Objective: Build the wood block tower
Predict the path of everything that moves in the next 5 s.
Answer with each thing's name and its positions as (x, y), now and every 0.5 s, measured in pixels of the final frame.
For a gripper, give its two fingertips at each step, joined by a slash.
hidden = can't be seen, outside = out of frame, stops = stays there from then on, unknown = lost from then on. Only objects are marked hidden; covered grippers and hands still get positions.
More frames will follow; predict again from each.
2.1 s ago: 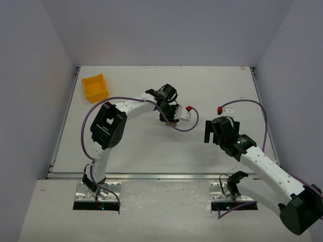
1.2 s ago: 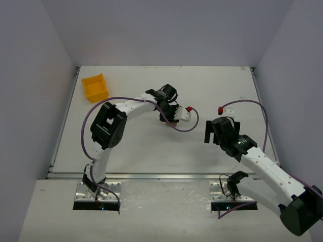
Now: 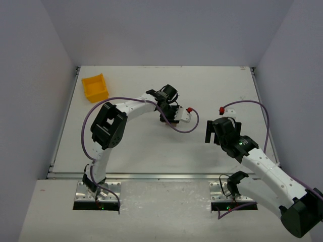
robot's left gripper: (173, 118)/(172, 122) (174, 117)/(171, 124) (173, 116)/(171, 124) (172, 115)/(170, 123) (172, 115)/(169, 122) (172, 113)/(167, 129) (153, 71)/(165, 85) (133, 91)/(150, 92) (127, 104)/(143, 102) (124, 113)/(138, 108) (125, 116)/(138, 110)
robot's right gripper: (209, 134)/(227, 137) (209, 135)/(228, 137) (209, 135)/(228, 137) (209, 135)/(228, 137) (209, 135)/(228, 137) (207, 136)/(226, 138) (202, 133)/(220, 134) (198, 132)/(215, 132) (197, 133)/(214, 133) (197, 134)/(214, 134) (202, 131)/(220, 133)

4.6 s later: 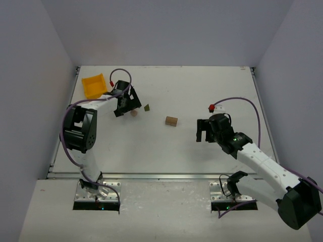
small tan wood block: (134, 113) (134, 113) (134, 113) (134, 113) (134, 113) (134, 113) hidden (167, 125) (170, 129) stops
robot's left gripper: (124, 113)/(138, 107) (125, 116)/(138, 111) (127, 116)/(137, 111) (128, 115)/(137, 110) (131, 114)/(137, 111) (132, 115)/(135, 113) (139, 113)/(142, 112) (166, 125)/(167, 128) (169, 130)/(170, 133) stops
robot's right gripper: (197, 134)/(214, 134) (203, 130)/(221, 133) (208, 125)/(225, 130) (206, 124)/(222, 130) (205, 125)/(221, 130) (205, 125)/(221, 130) (201, 124)/(217, 128) (182, 126)/(192, 123) (170, 130)/(177, 128) (169, 130)/(173, 129) (168, 129)/(170, 129)

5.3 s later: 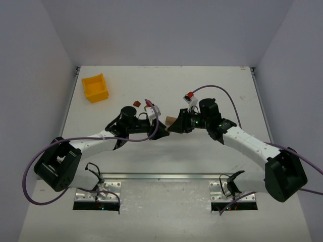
small tan wood block: (169, 129) (172, 123) (179, 117) (176, 117) stops
robot's left gripper: (168, 130)/(169, 133) (167, 124)/(171, 139) (151, 110)/(162, 120) (130, 110)/(143, 107) stops
robot's right gripper: (168, 129)/(170, 129) (171, 124)/(174, 123) (177, 116)/(181, 115) (172, 118)/(176, 116) stops

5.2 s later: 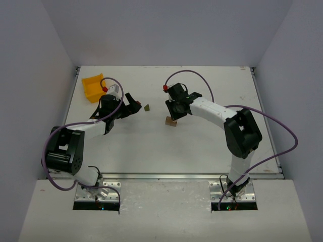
robot's left gripper: (128, 110)/(141, 106) (128, 110)/(141, 106) (129, 110)/(141, 107) (129, 110)/(142, 107) (129, 110)/(142, 107) (130, 110)/(142, 107) (129, 109)/(142, 106) (128, 92)/(141, 86) (128, 105)/(139, 94) (139, 65)/(151, 74) (133, 91)/(132, 105)
robot's right gripper: (173, 118)/(176, 117) (173, 119)/(177, 118) (173, 119)/(176, 118) (172, 118)/(176, 117) (172, 119)/(177, 117) (168, 119)/(180, 114) (166, 117)/(180, 109) (181, 120)/(197, 115) (200, 119)/(217, 119) (202, 120)/(220, 120) (201, 124)/(219, 122)

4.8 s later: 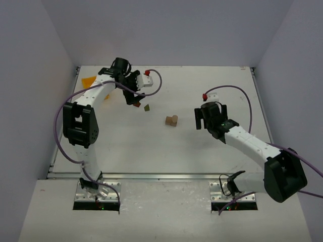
robot's left gripper: (136, 87)/(138, 101) (134, 95)/(132, 107) (140, 95)/(135, 108) (140, 100)/(135, 110) (139, 99)/(136, 106) (140, 100)/(136, 107) (139, 103)/(136, 108) (140, 103)/(139, 106) (158, 93)/(157, 97) (174, 114)/(173, 118) (178, 117)/(177, 120)
robot's right gripper: (201, 121)/(219, 120) (202, 127)/(220, 125) (203, 127)/(220, 125) (204, 125)/(222, 124) (205, 127)/(223, 126) (206, 127)/(224, 126) (207, 128)/(225, 126) (207, 128)/(225, 126) (210, 129)/(228, 130) (208, 131)/(227, 132) (209, 132)/(227, 133)

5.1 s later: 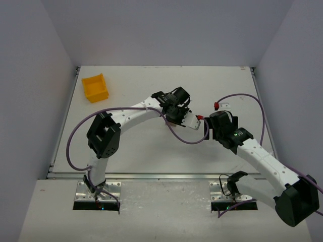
robot's left gripper: (178, 116)/(177, 120) (178, 116)/(176, 120) (179, 115)/(177, 118) (178, 114)/(177, 117) (178, 114)/(176, 118) (177, 114)/(176, 117) (177, 114)/(176, 117) (177, 114)/(176, 118) (177, 115)/(175, 118) (178, 113)/(175, 119) (180, 108)/(173, 124)

